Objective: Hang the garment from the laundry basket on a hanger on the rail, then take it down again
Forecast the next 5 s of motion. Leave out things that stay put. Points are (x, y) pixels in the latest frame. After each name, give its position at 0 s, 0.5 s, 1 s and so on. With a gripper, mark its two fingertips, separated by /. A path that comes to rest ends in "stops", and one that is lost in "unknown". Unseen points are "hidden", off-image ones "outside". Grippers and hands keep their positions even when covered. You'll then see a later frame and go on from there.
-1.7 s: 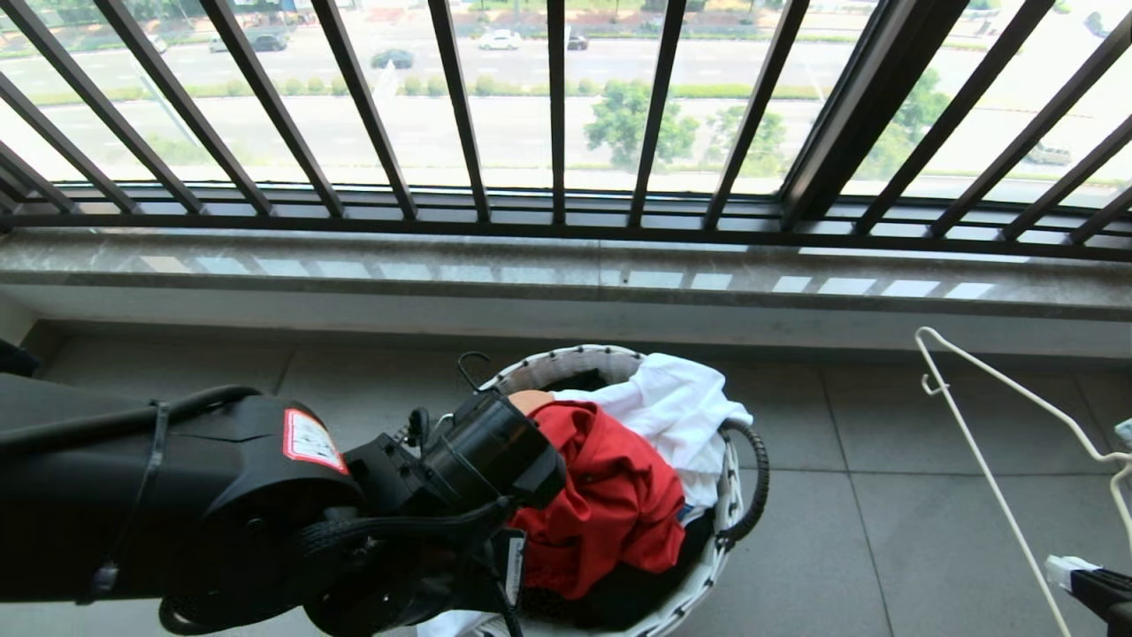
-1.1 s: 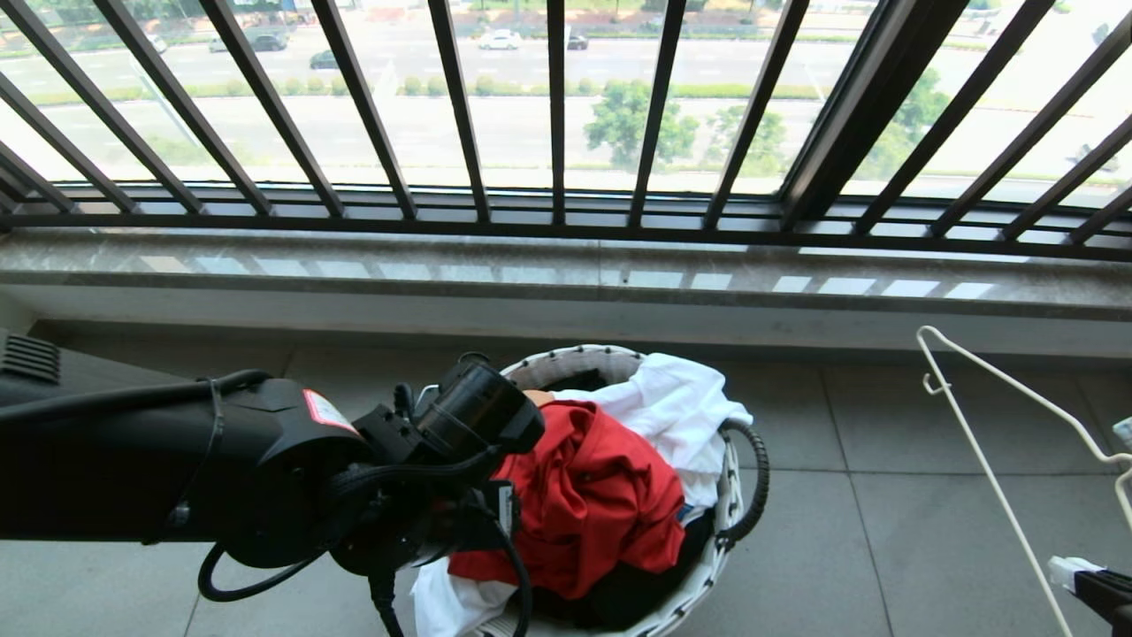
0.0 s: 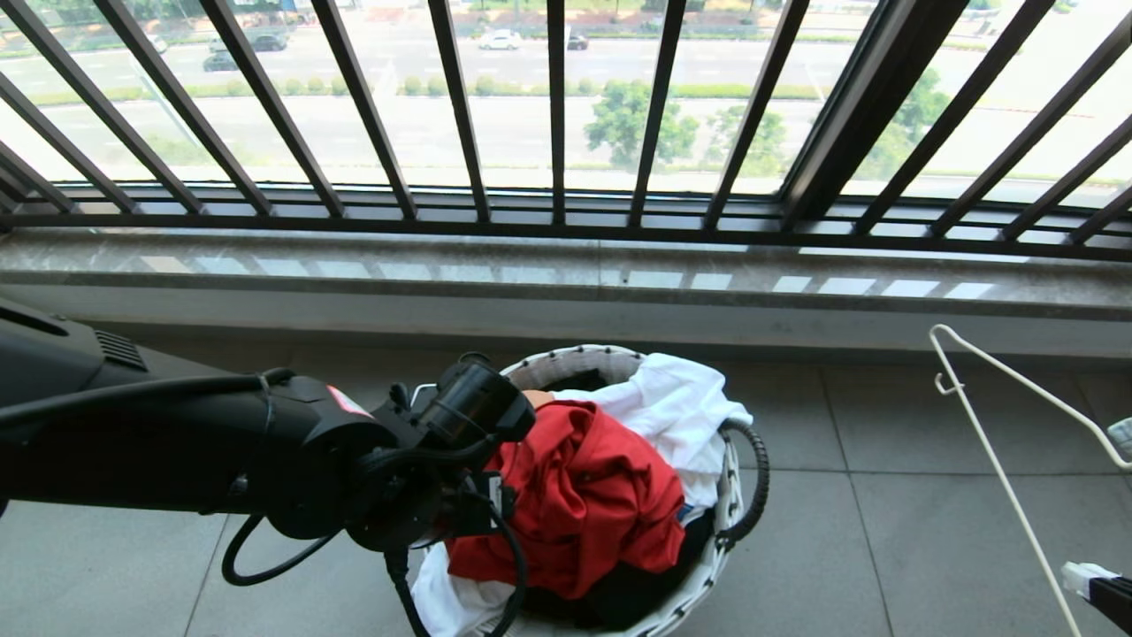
red T-shirt: (568, 501) (568, 501) (568, 501) (568, 501) (565, 498) (562, 495) (562, 495) (562, 500) (560, 506) (556, 515) (552, 523)
robot's left gripper: (415, 511)/(510, 505) (435, 509)/(527, 506) (449, 501)/(524, 499) (481, 505)/(484, 505) (467, 468)/(471, 468) (470, 439)/(473, 440) (485, 450)/(488, 452) (487, 448)/(490, 450) (490, 439)/(493, 441) (492, 432)/(495, 434) (483, 421)/(486, 422)

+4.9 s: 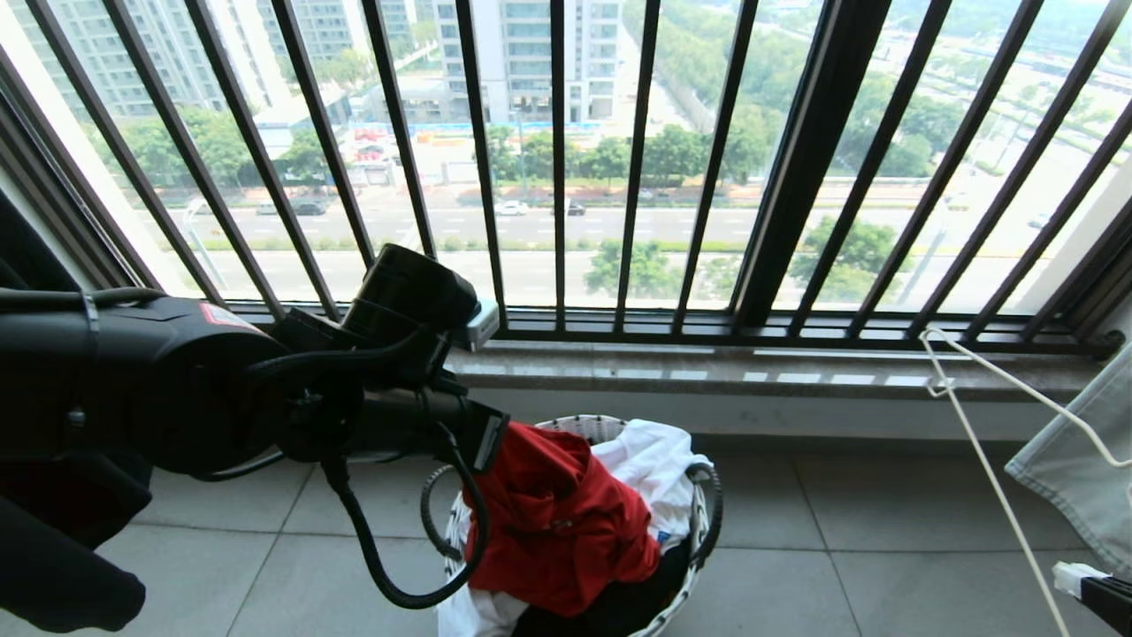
red T-shirt: (552, 522) (549, 530) (547, 539) (545, 544) (530, 528) (516, 510) (514, 513) (518, 512) (520, 507) (517, 501) (512, 496)
white wire hanger: (1072, 495) (1074, 494) (1077, 492) (1077, 492) (1037, 494) (962, 522) (856, 522) (780, 494) (740, 452) (717, 427) (707, 419)
robot's left gripper: (485, 423)/(488, 425) (475, 414)/(479, 415) (480, 411)/(483, 412) (483, 420)/(486, 421) (481, 367)/(484, 368) (482, 321)/(485, 322) (483, 316)/(486, 317) (496, 313)/(499, 314) (499, 307)/(502, 308) (496, 301)/(499, 301) (484, 296)/(487, 297)
robot's right gripper: (1062, 578)/(1069, 577) (1066, 574)/(1073, 574) (1067, 574)/(1073, 573) (1064, 574)/(1071, 574) (1020, 567)/(1025, 565) (946, 634)/(948, 631) outside/(873, 633) (794, 610)/(795, 605) (750, 565)/(752, 561) (728, 539)/(730, 535) (719, 504)/(722, 501)

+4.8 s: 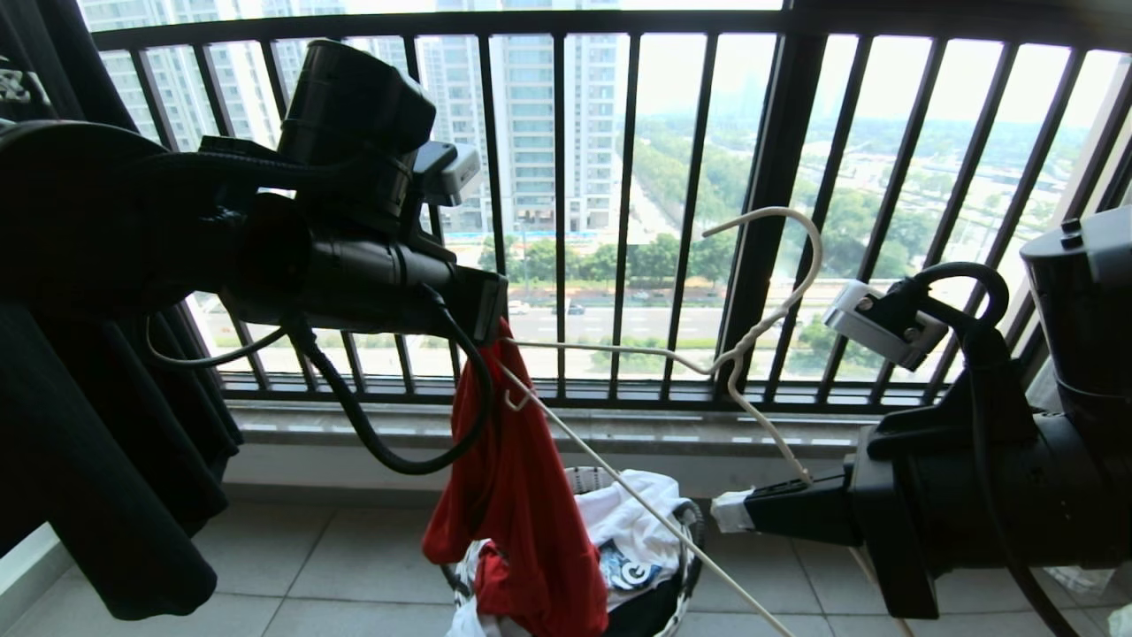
red T-shirt: (515, 497) (509, 494) (503, 491) (497, 489) (493, 491) (491, 488) (487, 480) (483, 469) (480, 458) (486, 443) (486, 432)
white wire hanger: (709, 418) (704, 422) (698, 426) (694, 430) (705, 412) (694, 371) (674, 358) (659, 355) (643, 345) (628, 354) (609, 358)
robot's left gripper: (484, 302)/(487, 303) (489, 298)/(492, 299) (458, 311)/(462, 313) (462, 309)/(465, 310) (443, 319)/(447, 320) (449, 318)/(452, 320) (447, 298)/(450, 300) (470, 295)/(473, 296) (478, 273)/(480, 275) (495, 241)/(498, 243) (523, 232)/(525, 233)
robot's right gripper: (722, 514)/(725, 511) (705, 500)/(707, 497) (721, 490)/(723, 486) (705, 447)/(707, 443) (733, 433)/(735, 430) (719, 384)/(721, 380) (705, 381)/(706, 376) (685, 362)/(687, 358) (679, 361)/(680, 356) (665, 384)/(667, 380) (630, 410)/(632, 405)

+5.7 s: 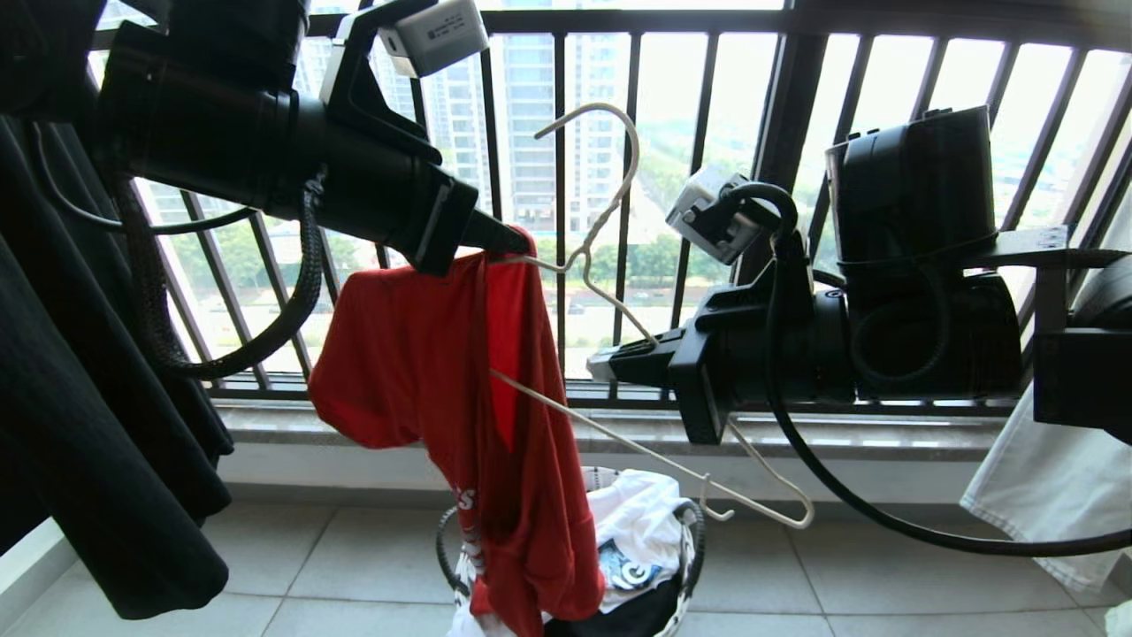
red T-shirt: (474, 414) (484, 407) (485, 396) (502, 393) (502, 400) (505, 412) (510, 425) (515, 442) (511, 464) (505, 487) (493, 504)
white wire hanger: (571, 333) (570, 331) (555, 315) (563, 322) (571, 315) (576, 312) (589, 332) (607, 362) (617, 389) (626, 416) (630, 431)
robot's left gripper: (527, 236)/(530, 238) (540, 217)/(542, 218) (582, 213)/(585, 215) (608, 194)/(611, 196) (609, 196)/(612, 197) (580, 184)/(637, 208) (498, 163)/(545, 182) (441, 195)/(443, 197) (427, 334)/(428, 337) (413, 342)/(416, 411) (449, 315)/(459, 419)
robot's right gripper: (596, 367)/(599, 364) (594, 362)/(596, 359) (589, 336)/(592, 334) (588, 338)/(591, 336) (592, 333)/(595, 331) (594, 330)/(597, 328) (603, 328)/(605, 326) (623, 372)/(625, 370) (655, 439)/(656, 434) (669, 465)/(670, 459) (681, 489)/(680, 482)

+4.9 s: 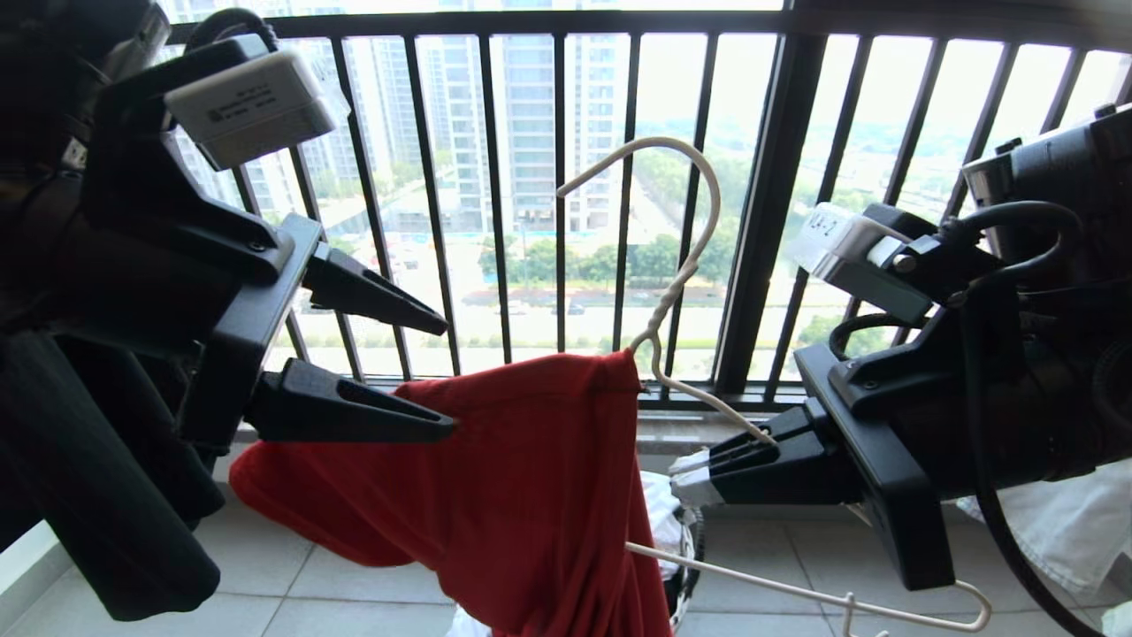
red T-shirt: (492, 506) (498, 493) (504, 481) (509, 469) (503, 468) (497, 468) (489, 466) (470, 459) (450, 451) (428, 441) (403, 425)
white wire hanger: (628, 434) (640, 416) (652, 399) (663, 382) (661, 380) (660, 377) (655, 371) (629, 341) (604, 310) (568, 278) (511, 242)
robot's left gripper: (443, 318)/(452, 420) (472, 322)/(483, 434) (515, 320)/(518, 428) (552, 310)/(569, 391) (565, 326)/(594, 403) (573, 338)/(589, 386) (578, 358)/(580, 363) (576, 350)/(578, 356) (558, 335)/(561, 341) (507, 288)/(510, 290) (469, 265)/(471, 266)
robot's right gripper: (679, 487)/(679, 481) (695, 477)/(694, 470) (707, 457)/(707, 451) (717, 445)/(716, 438) (724, 404)/(723, 399) (723, 383)/(723, 378) (718, 368)/(718, 363) (713, 388)/(715, 348) (804, 359)/(811, 317) (954, 346)/(958, 346) (969, 461)/(969, 461)

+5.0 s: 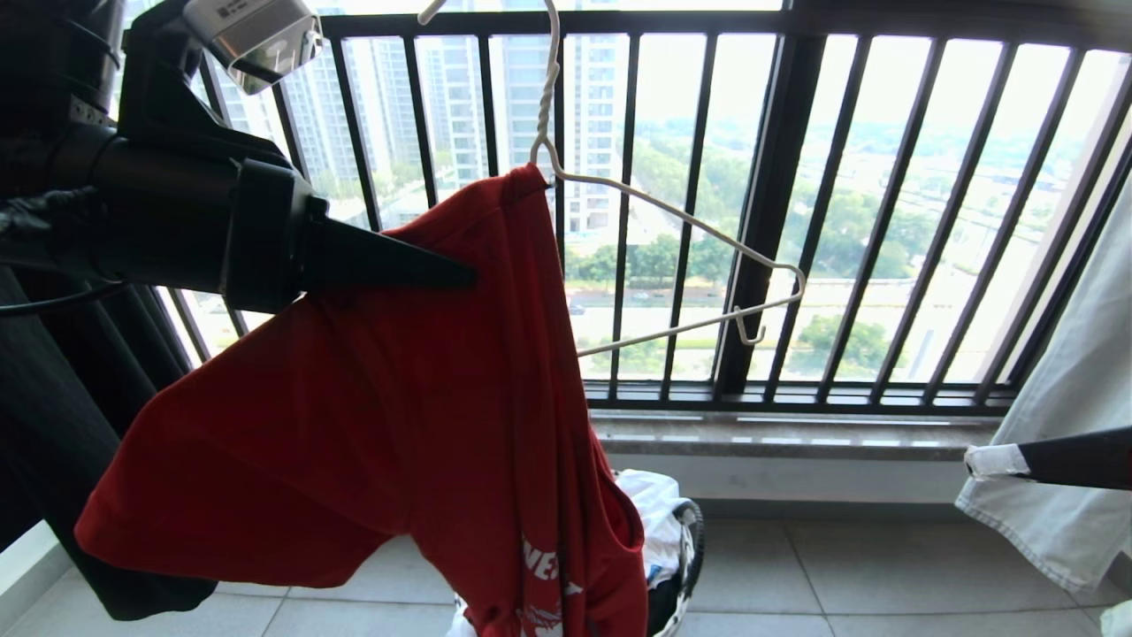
red T-shirt: (403, 425) (380, 410) (376, 410) (382, 410) (388, 410) (383, 405) (378, 401) (385, 401) (397, 397) (411, 399) (417, 400)
white wire hanger: (511, 242) (501, 221) (501, 219) (503, 217) (505, 215) (495, 208) (485, 202) (482, 201) (477, 197) (483, 199) (490, 198)
robot's left gripper: (469, 265)/(471, 266) (455, 250)/(458, 251) (449, 242)/(451, 243) (450, 239)/(453, 239) (456, 242)/(458, 244) (446, 233)/(449, 234) (439, 228)/(441, 229) (430, 229)/(432, 230) (426, 221)/(429, 222) (430, 230)/(432, 231) (432, 234)/(433, 236)
robot's right gripper: (969, 461)/(969, 461) (788, 446)/(798, 452) (678, 481)/(725, 487) (642, 508)/(708, 505) (627, 522)/(700, 513) (608, 509)/(685, 503) (612, 510)/(656, 504) (672, 458)/(673, 458) (719, 403)/(720, 403) (749, 373)/(751, 373) (777, 340)/(779, 340)

